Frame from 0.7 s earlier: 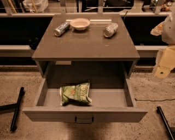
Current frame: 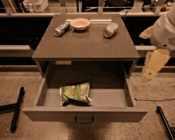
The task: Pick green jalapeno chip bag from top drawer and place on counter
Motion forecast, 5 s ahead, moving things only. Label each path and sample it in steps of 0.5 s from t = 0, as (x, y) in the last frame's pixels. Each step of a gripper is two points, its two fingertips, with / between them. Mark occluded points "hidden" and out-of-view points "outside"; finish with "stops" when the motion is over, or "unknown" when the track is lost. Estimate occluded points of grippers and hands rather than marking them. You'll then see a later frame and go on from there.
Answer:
robot gripper: (145, 80)/(141, 36) (108, 86)/(105, 50) (91, 91)/(88, 59) (85, 94)/(82, 64) (82, 94)/(80, 66) (78, 95)/(77, 69) (75, 99)/(75, 75) (73, 103)/(73, 79) (72, 102)/(73, 84) (73, 98)/(74, 88) (75, 92)/(76, 89)

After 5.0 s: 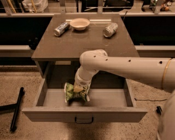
green jalapeno chip bag: (77, 92) (86, 83) (95, 75) (97, 71) (103, 63) (108, 47) (108, 38) (106, 34) (105, 38) (103, 41) (103, 41)
robot gripper: (75, 92)/(76, 89) (84, 83)/(84, 79) (92, 74)/(93, 70) (95, 70)/(96, 66) (102, 62)/(103, 57) (106, 46)/(107, 41) (105, 37)/(107, 32) (104, 32)/(106, 27) (102, 35)/(106, 26) (103, 41)/(109, 25) (109, 46)/(116, 25)

